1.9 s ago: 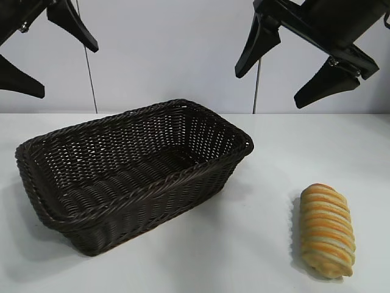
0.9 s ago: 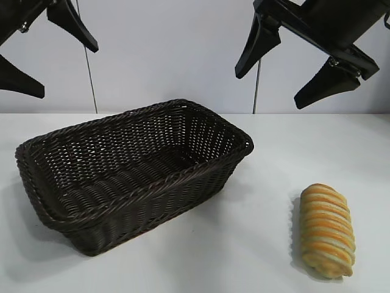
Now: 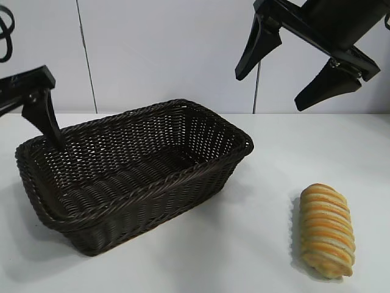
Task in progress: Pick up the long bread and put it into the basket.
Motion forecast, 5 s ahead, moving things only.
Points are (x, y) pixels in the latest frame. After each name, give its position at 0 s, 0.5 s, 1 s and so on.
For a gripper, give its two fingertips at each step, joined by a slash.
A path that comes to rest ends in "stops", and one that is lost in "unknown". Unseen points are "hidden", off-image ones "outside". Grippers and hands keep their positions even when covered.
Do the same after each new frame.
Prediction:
dark wicker basket: (134, 175) (134, 175) (133, 178) (144, 152) (154, 126) (164, 167) (167, 174) stops
left gripper: (62, 150)/(0, 174) (66, 193)/(0, 217) (52, 204)/(34, 208) (66, 166)/(47, 171) (79, 128)/(61, 133) (91, 168)/(73, 171) (117, 152)/(56, 166) (50, 98)/(17, 104) outside outside outside

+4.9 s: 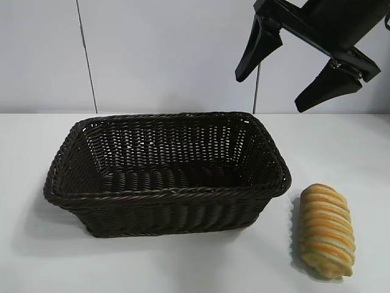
long ridged bread: (327, 231) (327, 231) (327, 231) (327, 231) (327, 231) (327, 231) (327, 232) (327, 232) (338, 158) (335, 92) (271, 84)
right gripper: (238, 80)/(299, 110) (241, 80)/(301, 108) (314, 50)/(385, 68) outside (388, 150)/(389, 171) (362, 176)/(376, 193) (337, 202)/(361, 215) (322, 224)/(344, 230) (334, 151)/(354, 153) (328, 85)/(346, 85) (268, 82)/(281, 77)

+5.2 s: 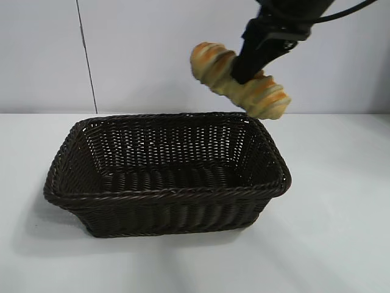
long ridged bread: (239, 81) (180, 142) (164, 163) (163, 167) stops
right gripper: (238, 81)/(249, 74) (180, 142)/(186, 136) (164, 165)/(169, 158) (158, 119)/(184, 107) (171, 63)/(220, 48) (301, 47)/(352, 40) (385, 23)/(389, 21) outside outside outside outside

